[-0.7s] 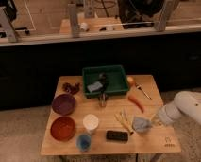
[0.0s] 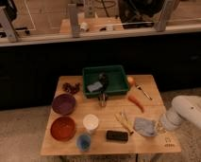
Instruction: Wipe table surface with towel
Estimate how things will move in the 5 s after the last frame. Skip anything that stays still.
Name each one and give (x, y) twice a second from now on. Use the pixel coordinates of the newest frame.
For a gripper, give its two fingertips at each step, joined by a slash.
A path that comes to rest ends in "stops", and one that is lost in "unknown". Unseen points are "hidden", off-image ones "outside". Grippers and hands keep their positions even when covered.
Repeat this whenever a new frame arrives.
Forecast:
grey-blue towel: (145, 127) (150, 125) (154, 123) (151, 120) (145, 125) (149, 132) (161, 134) (160, 127) (150, 121) (143, 124) (148, 134)
robot's right gripper: (156, 131)/(155, 130) (162, 137)/(161, 136) (170, 130)/(169, 128) (161, 124)/(160, 123) (152, 131)/(151, 130) (159, 141)/(157, 139) (177, 141)/(176, 140) (176, 134)/(175, 133) (159, 125)/(158, 124) (153, 131)/(152, 129) (158, 144)/(157, 143)

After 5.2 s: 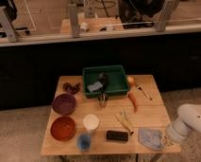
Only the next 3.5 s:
grey-blue towel: (151, 138) (159, 133) (157, 122) (147, 120) (152, 131) (161, 136) (155, 122) (145, 118)
robot's right gripper: (163, 145)/(162, 143) (175, 138)/(173, 136) (169, 124)/(168, 123) (156, 125)/(155, 124) (157, 140)/(156, 138) (175, 141)/(174, 140) (167, 125)/(166, 124) (155, 124)/(154, 123)

